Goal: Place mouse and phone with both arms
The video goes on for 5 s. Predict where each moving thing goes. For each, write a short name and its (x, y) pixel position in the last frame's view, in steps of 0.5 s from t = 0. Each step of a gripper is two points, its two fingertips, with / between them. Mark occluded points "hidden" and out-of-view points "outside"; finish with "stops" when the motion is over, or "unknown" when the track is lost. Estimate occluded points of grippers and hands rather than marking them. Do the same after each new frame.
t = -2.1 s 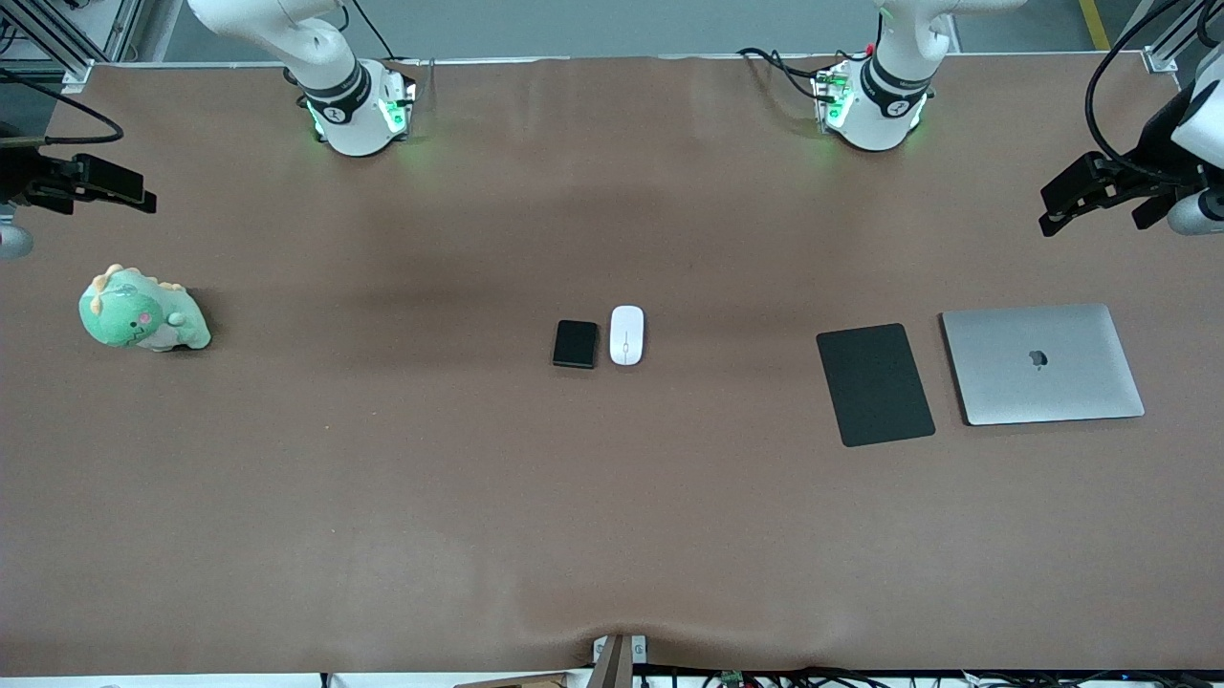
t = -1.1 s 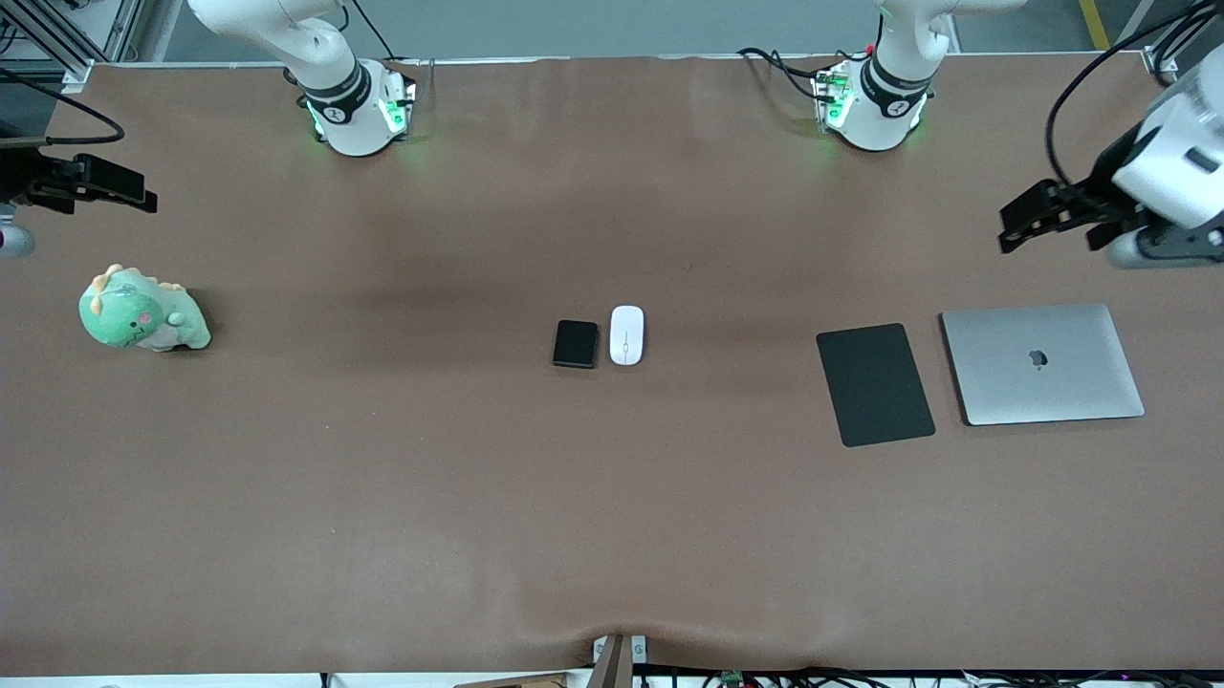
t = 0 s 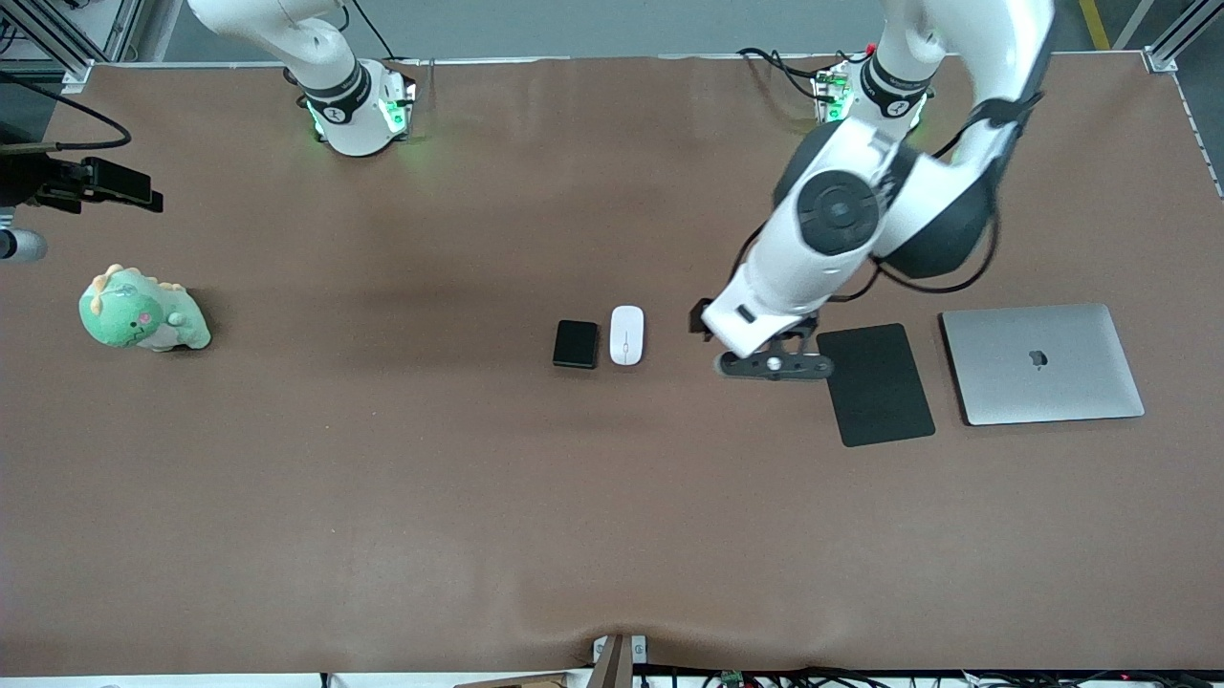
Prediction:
white computer mouse: (625, 334) (625, 334) hidden hidden hidden hidden hidden hidden hidden (869, 417) (885, 417)
robot's left gripper: (707, 335)/(770, 338) (639, 353)/(694, 354) (611, 349)/(662, 348) (606, 346)/(655, 347) (604, 335)/(650, 337) (614, 334)/(647, 335) (615, 341)/(646, 343) (658, 379)/(694, 378) (776, 415)/(816, 411) (861, 434)/(901, 429) (893, 435)/(933, 431)
robot's right gripper: (85, 206)/(161, 204) (84, 206)/(159, 204) (90, 211)/(165, 209) (107, 223)/(181, 222) (135, 239)/(207, 237) (199, 259)/(270, 252) (242, 268)/(309, 257) (336, 266)/(400, 266) (408, 284)/(469, 289) (460, 304)/(517, 309) (506, 336)/(559, 341)

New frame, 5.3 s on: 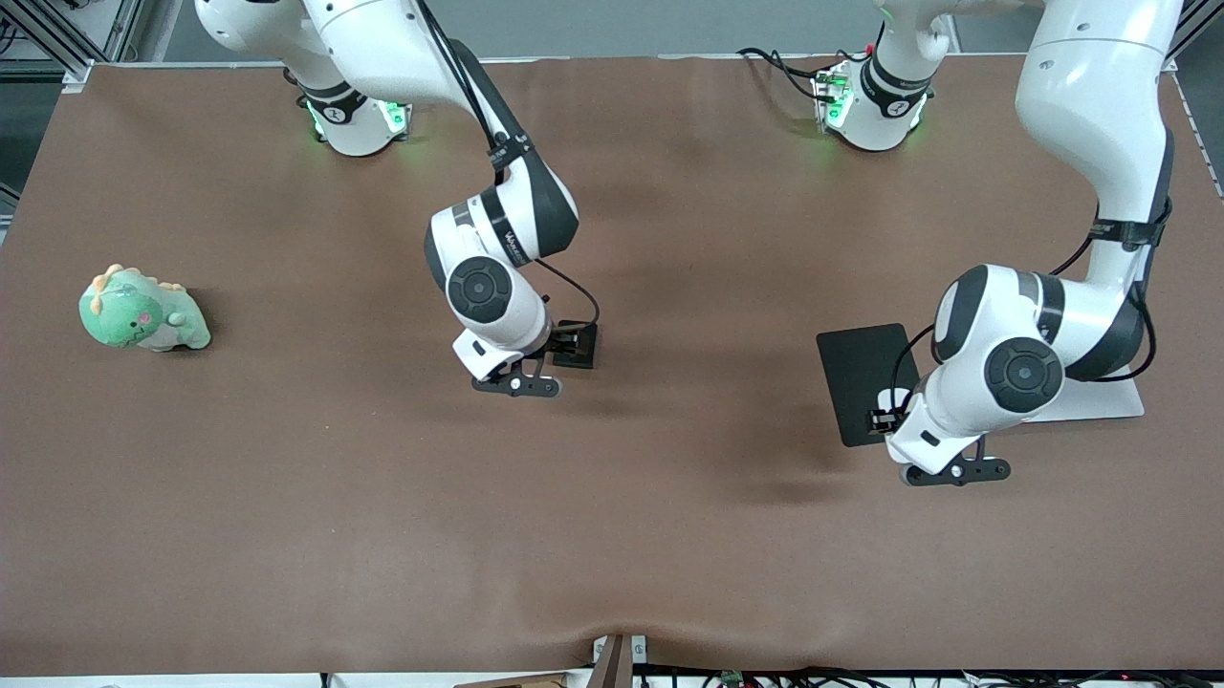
white computer mouse: (895, 417) (882, 400) (874, 385) stops
small black phone: (576, 344) (576, 344) (576, 344) (576, 344) (576, 344) (575, 344) (551, 349) (503, 353) (427, 355) (367, 350) (312, 343)
robot's left gripper: (880, 427)/(918, 424) (862, 411)/(898, 408) (856, 388)/(889, 384) (856, 382)/(888, 377) (859, 382)/(890, 378) (857, 384)/(889, 379) (868, 402)/(919, 394) (993, 388)/(1058, 370) (1062, 335)/(1141, 314) (1059, 285)/(1146, 269) (1064, 229)/(1157, 220)
robot's right gripper: (523, 346)/(575, 350) (535, 348)/(585, 350) (543, 343)/(592, 344) (551, 342)/(599, 345) (553, 343)/(600, 346) (561, 342)/(599, 345) (538, 340)/(577, 349) (480, 349)/(521, 361) (411, 350)/(451, 360) (359, 347)/(399, 355) (290, 343)/(330, 347)

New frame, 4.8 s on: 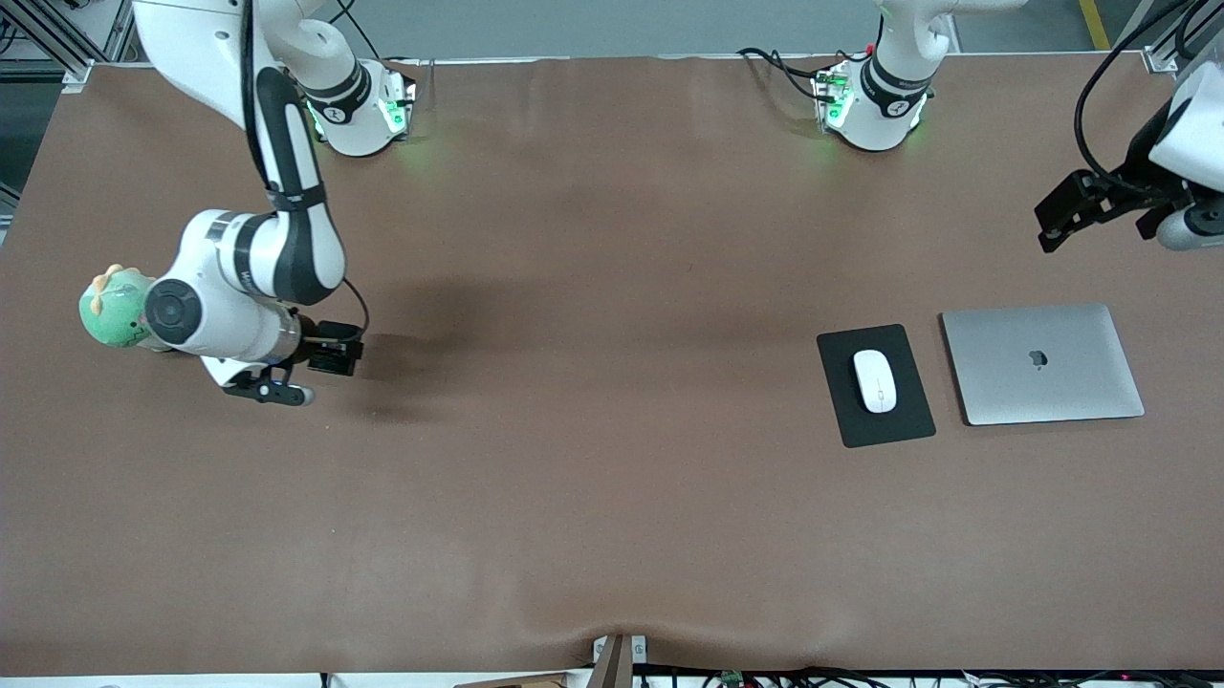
small black phone: (335, 348) (285, 338) (267, 334) (273, 333) (277, 330) (287, 329) stops
robot's left gripper: (1047, 245)/(1138, 232) (1073, 222)/(1166, 214) (1071, 222)/(1162, 215) (1080, 219)/(1173, 211) (1091, 219)/(1184, 209) (1091, 219)/(1184, 209) (1090, 219)/(1183, 209) (1088, 219)/(1181, 209) (1086, 219)/(1179, 210) (1080, 220)/(1172, 211) (1074, 222)/(1166, 213)
robot's right gripper: (315, 345)/(355, 351) (267, 337)/(307, 339) (233, 333)/(273, 335) (258, 331)/(296, 332) (258, 328)/(297, 329) (264, 336)/(309, 335) (243, 359)/(290, 353) (175, 378)/(234, 363) (127, 388)/(195, 368) (94, 363)/(159, 343) (84, 301)/(151, 296)

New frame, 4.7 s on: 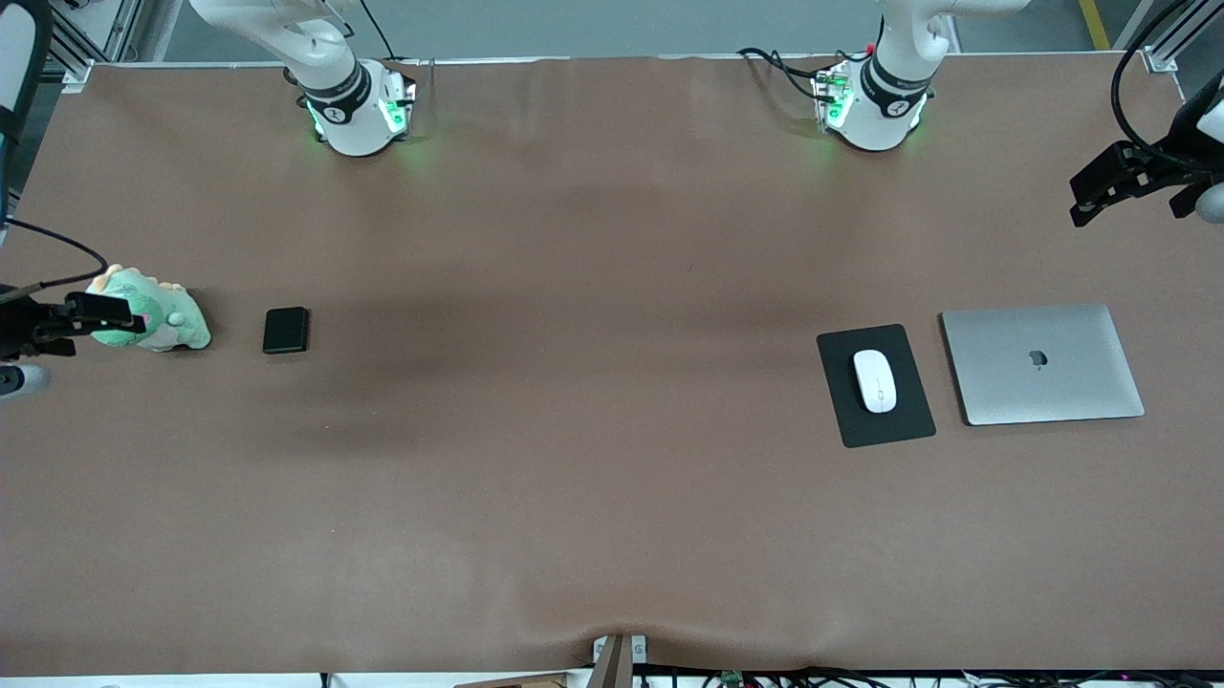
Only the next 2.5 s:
robot's right gripper: (77, 348)/(142, 327) (81, 273)/(148, 274) (109, 216)/(182, 226) (98, 197)/(167, 211) (85, 202)/(156, 212) (75, 206)/(150, 208)

